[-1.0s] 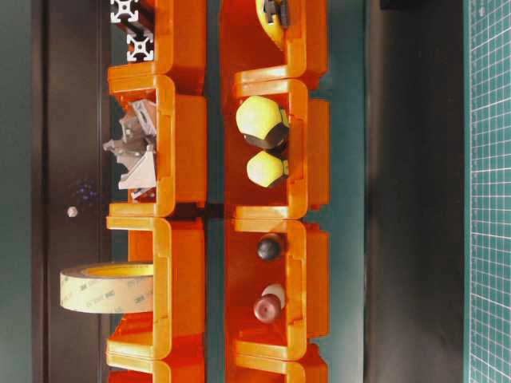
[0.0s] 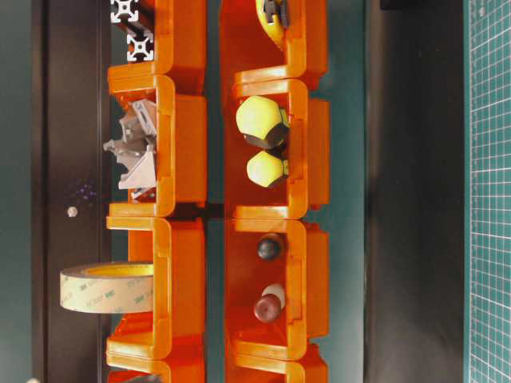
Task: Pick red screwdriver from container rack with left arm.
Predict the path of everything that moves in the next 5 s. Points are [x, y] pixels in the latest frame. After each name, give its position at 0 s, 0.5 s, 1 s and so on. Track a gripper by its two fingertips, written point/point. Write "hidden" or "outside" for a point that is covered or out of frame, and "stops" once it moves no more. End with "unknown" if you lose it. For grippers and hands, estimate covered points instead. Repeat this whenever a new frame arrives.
red and white screwdriver: [270, 303] [270, 303] [270, 303] [270, 303] [270, 303] [270, 303] [270, 303] [260, 300] [235, 293] [73, 310] [119, 366]
black robot gripper: [155, 376]/[161, 381] [211, 325]/[218, 337] [247, 322]/[252, 333] [236, 309]/[282, 317] [234, 302]/[299, 307] [244, 301]/[297, 306] [254, 301]/[296, 306] [245, 299]/[275, 304] [207, 294]/[226, 301] [6, 327]/[26, 338] outside

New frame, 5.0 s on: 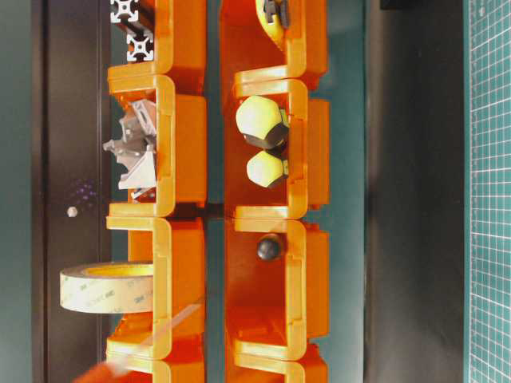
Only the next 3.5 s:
red and white screwdriver: [116, 368] [257, 300] [369, 228] [394, 210] [467, 155] [503, 127] stops
black robot gripper: outside [199, 326]/[228, 351] [316, 246]/[347, 261] [342, 225]/[374, 238] [359, 235]/[428, 261] [323, 256]/[394, 284] outside outside

